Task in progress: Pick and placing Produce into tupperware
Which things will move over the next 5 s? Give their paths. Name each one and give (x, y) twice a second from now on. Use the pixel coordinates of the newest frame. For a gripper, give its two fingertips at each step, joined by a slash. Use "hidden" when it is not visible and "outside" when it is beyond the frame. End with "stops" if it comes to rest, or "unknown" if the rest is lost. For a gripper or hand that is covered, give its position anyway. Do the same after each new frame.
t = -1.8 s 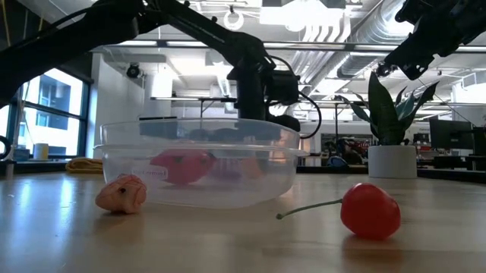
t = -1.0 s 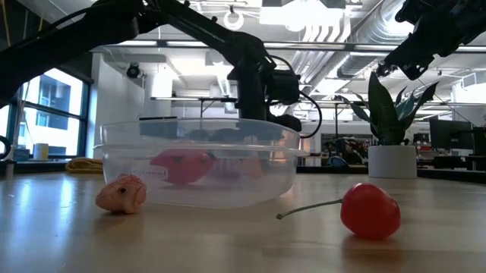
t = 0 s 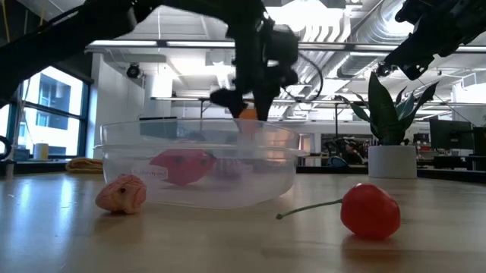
orange toy fruit: (249, 122) (241, 43) (231, 62) (224, 85) (226, 125) (223, 151) (223, 156) (224, 160) (259, 162) (266, 162) (263, 162)
robot's left gripper: (244, 119)/(261, 114) (231, 48)/(249, 34) (206, 48)/(222, 31) (211, 95)/(227, 79) (218, 139)/(235, 127) (214, 155)/(232, 147) (212, 156)/(233, 145) (219, 105)/(242, 88) (241, 52)/(271, 39) (225, 97)/(259, 93) (221, 120)/(256, 117)

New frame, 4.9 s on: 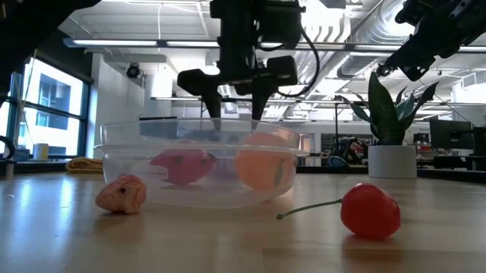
purple striped toy onion: (226, 166) (226, 166) (226, 166) (226, 166) (226, 166) (226, 166) (226, 166) (226, 166) (226, 166) (226, 166) (228, 147)
robot's left gripper: (220, 120)/(255, 116) (218, 125)/(259, 121) (211, 140)/(258, 139) (208, 149)/(253, 151) (209, 155)/(254, 159) (209, 156)/(253, 159) (212, 159)/(245, 162) (214, 159)/(242, 161) (213, 159)/(243, 161) (213, 159)/(243, 161) (218, 141)/(247, 142)

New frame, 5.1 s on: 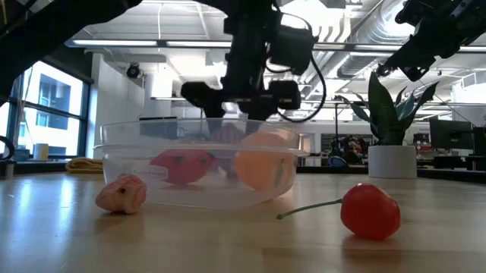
purple striped toy onion: (229, 141) (236, 96) (224, 93) (221, 127) (219, 142) (219, 162) stops
robot's left gripper: (217, 133)/(247, 134) (221, 90)/(256, 88) (207, 90)/(246, 89) (206, 125)/(248, 125) (206, 134)/(248, 134) (205, 136)/(257, 135) (216, 106)/(266, 100) (241, 96)/(265, 96) (258, 102)/(270, 104) (256, 106)/(259, 109) (261, 113)/(267, 110)

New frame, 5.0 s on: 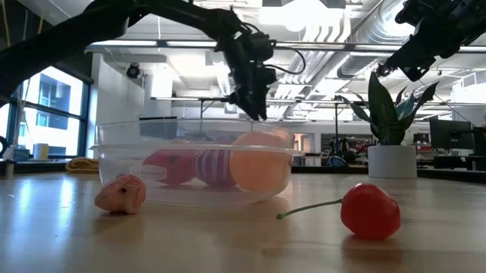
robot's left gripper: (261, 113)/(267, 110) (275, 112)/(282, 108) (269, 123)/(275, 118) (258, 125)/(259, 117) (254, 121)/(258, 114) (237, 98)/(240, 94) (207, 69)/(210, 65) (207, 92)/(216, 84) (223, 99)/(242, 88) (225, 107)/(247, 100) (241, 125)/(266, 119)

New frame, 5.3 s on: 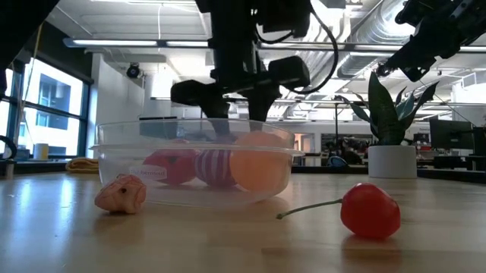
orange toy fruit: (259, 162) (252, 162) (250, 161) (242, 161) stops
purple striped toy onion: (218, 163) (212, 163) (209, 163) (204, 163) stops
clear plastic tupperware: (196, 162) (185, 162) (182, 162) (172, 162) stops
pinkish-red toy fruit: (175, 166) (166, 166) (163, 166) (155, 165) stops
lumpy salmon-pink toy: (121, 194) (103, 196) (99, 197) (75, 200) (69, 200) stops
robot's left gripper: (230, 137)/(256, 133) (219, 145)/(246, 144) (217, 147)/(245, 145) (216, 147)/(245, 145) (218, 152)/(254, 150) (220, 167)/(253, 167) (220, 171)/(254, 171) (220, 171)/(251, 171) (222, 171)/(247, 171) (224, 175)/(245, 175) (225, 176)/(245, 176)

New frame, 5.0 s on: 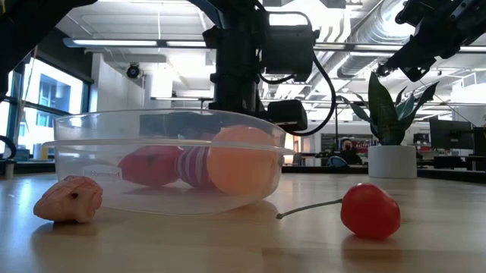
small dark red fruit: hidden hidden hidden hidden (230, 83) (201, 40) (185, 89) (169, 139) (156, 178) stops
robot's left gripper: (225, 176)/(245, 176) (229, 177)/(241, 177) (229, 177)/(241, 177) (230, 148)/(242, 148) (223, 75)/(234, 74) (192, 39)/(206, 35) (182, 81)/(199, 79) (157, 49)/(171, 46) outside outside outside

